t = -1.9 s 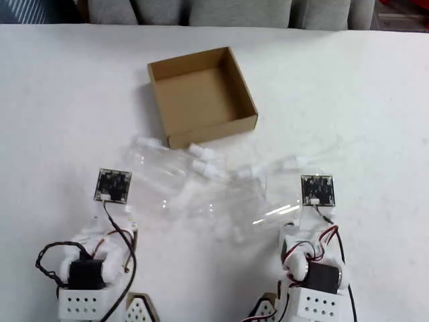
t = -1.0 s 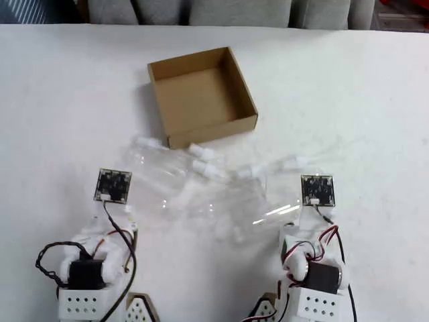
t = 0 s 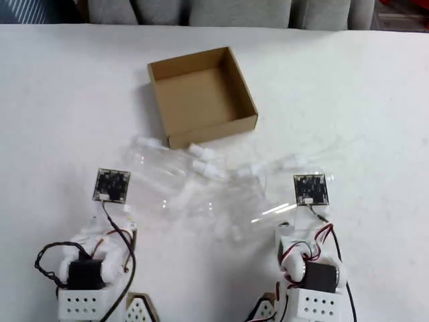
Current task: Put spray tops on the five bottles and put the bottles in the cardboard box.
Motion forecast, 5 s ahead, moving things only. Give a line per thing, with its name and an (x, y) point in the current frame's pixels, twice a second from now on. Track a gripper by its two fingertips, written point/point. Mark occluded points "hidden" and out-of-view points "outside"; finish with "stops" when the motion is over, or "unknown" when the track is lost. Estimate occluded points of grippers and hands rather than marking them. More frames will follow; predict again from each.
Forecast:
clear plastic bottle: (138, 191) (138, 191) (138, 191) (138, 191) (138, 191) (138, 191) (138, 191) (131, 201) (120, 215) (115, 215) (115, 211)
left gripper: (114, 211)/(123, 212) (125, 205)/(133, 212) (149, 203)/(155, 218) (166, 202)/(161, 226) (151, 188)/(143, 223) (154, 183)/(146, 219) (154, 186)/(148, 221) (140, 194)/(147, 227) (115, 206)/(145, 237) (103, 204)/(142, 222) (97, 196)/(144, 202)
right gripper: (298, 214)/(306, 215) (305, 215)/(312, 217) stops

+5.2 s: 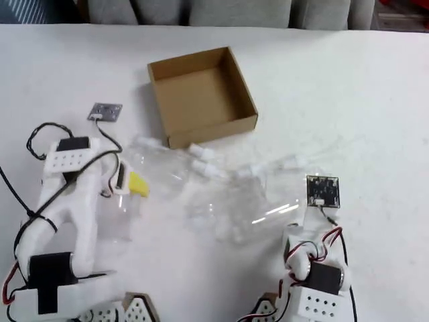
clear plastic bottle: (117, 209) (117, 209) (117, 209) (115, 209) (110, 209) (108, 208) (104, 208) (100, 208) (96, 208) stops
left gripper: (96, 191)/(147, 196) (97, 188)/(146, 197) (97, 187)/(147, 195) (99, 188)/(143, 195) (97, 188)/(134, 193) (92, 187)/(131, 193) (87, 187)/(125, 192) (82, 188)/(120, 192) (77, 188)/(114, 191) stops
right gripper: (308, 216)/(315, 217) (308, 216)/(315, 217) (308, 216)/(315, 217) (308, 216)/(315, 217) (308, 215)/(317, 216) (310, 213)/(320, 213) (279, 203)/(290, 199) (249, 192)/(259, 185) (219, 181)/(228, 170) (210, 179)/(221, 164) (205, 178)/(215, 165)

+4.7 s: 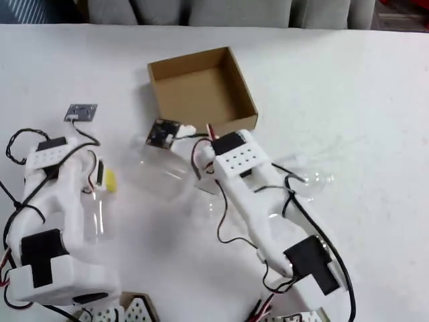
right gripper: (206, 178)/(217, 163) (205, 178)/(214, 166) (231, 171)/(241, 161) (257, 163)/(268, 156) (295, 173)/(307, 170) (342, 196)/(353, 197) (389, 219)/(399, 225) (385, 220)/(396, 224) (380, 221)/(391, 223) (379, 219)/(390, 222) (377, 218)/(388, 220)

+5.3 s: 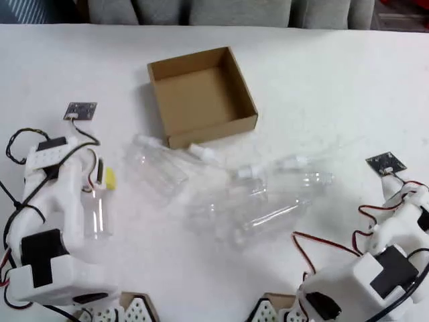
clear plastic bottle: (95, 207) (95, 207) (95, 207) (95, 207) (95, 207) (101, 187) (127, 146) (152, 134) (152, 150) (154, 155) (155, 159)
white spray top: hidden hidden hidden hidden hidden (215, 109) (217, 124) (221, 117) (234, 99) (210, 81) (187, 63)
left gripper: (76, 187)/(113, 188) (76, 187)/(113, 188) (76, 187)/(113, 188) (76, 187)/(113, 188) (76, 187)/(113, 188) (82, 167)/(121, 170) (111, 123)/(153, 128) (142, 106)/(184, 114) (145, 119)/(184, 127) (147, 124)/(184, 136) (150, 129)/(184, 144)
right gripper: (375, 217)/(386, 219) (377, 215)/(387, 217) (387, 188)/(399, 191) (315, 152)/(329, 151) (243, 117)/(260, 111) (202, 105)/(222, 98) (205, 120)/(227, 114) (209, 112)/(233, 107) (222, 91)/(249, 87) (196, 73)/(226, 66) (170, 56)/(203, 46)

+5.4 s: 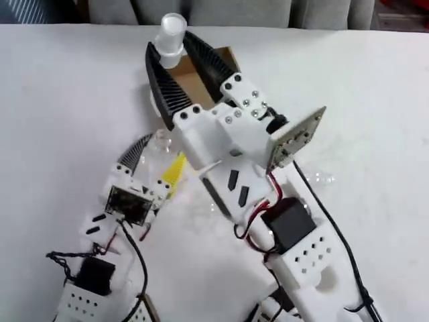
white spray top: (168, 48) (157, 56) (150, 56) (149, 57) (155, 50) (159, 38) (162, 38) (161, 41) (159, 50) (157, 59) (155, 98)
right gripper: (149, 42)/(184, 30) (137, 53)/(170, 39) (131, 54)/(161, 40) (130, 54)/(160, 41) (137, 47)/(166, 35) (140, 37)/(171, 27) (143, 36)/(174, 26) (143, 39)/(173, 29) (141, 47)/(170, 37) (139, 54)/(167, 44) (140, 97)/(163, 85)

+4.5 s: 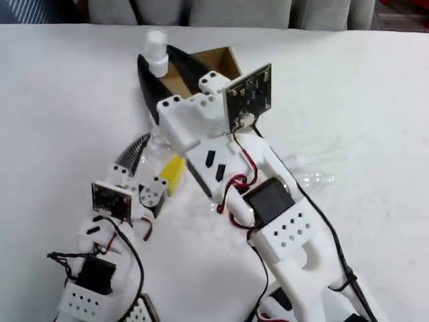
clear plastic bottle: (155, 162) (155, 162) (155, 162) (155, 162) (156, 162) (158, 163) (162, 166) (166, 168) (167, 168) (158, 164) (157, 162)
white spray top: (157, 59) (155, 98) (156, 117) (158, 123) (159, 130) (161, 134) (167, 138) (172, 142) (174, 141) (165, 136) (163, 131)
left gripper: (150, 132)/(185, 148) (149, 133)/(185, 146) (149, 133)/(185, 145) (149, 134)/(185, 144) (149, 135)/(186, 145) (151, 136)/(187, 147) (156, 138)/(190, 154) (162, 140)/(193, 160) (163, 140)/(194, 160) (155, 134)/(187, 156) (154, 134)/(186, 155)
right gripper: (139, 54)/(167, 44) (140, 97)/(163, 85) (142, 117)/(164, 104) (161, 115)/(179, 105) (191, 109)/(201, 104) (195, 104)/(201, 102) (189, 106)/(195, 103) (184, 107)/(190, 105) (192, 113)/(198, 111) (166, 146)/(172, 142) (171, 147)/(178, 144)

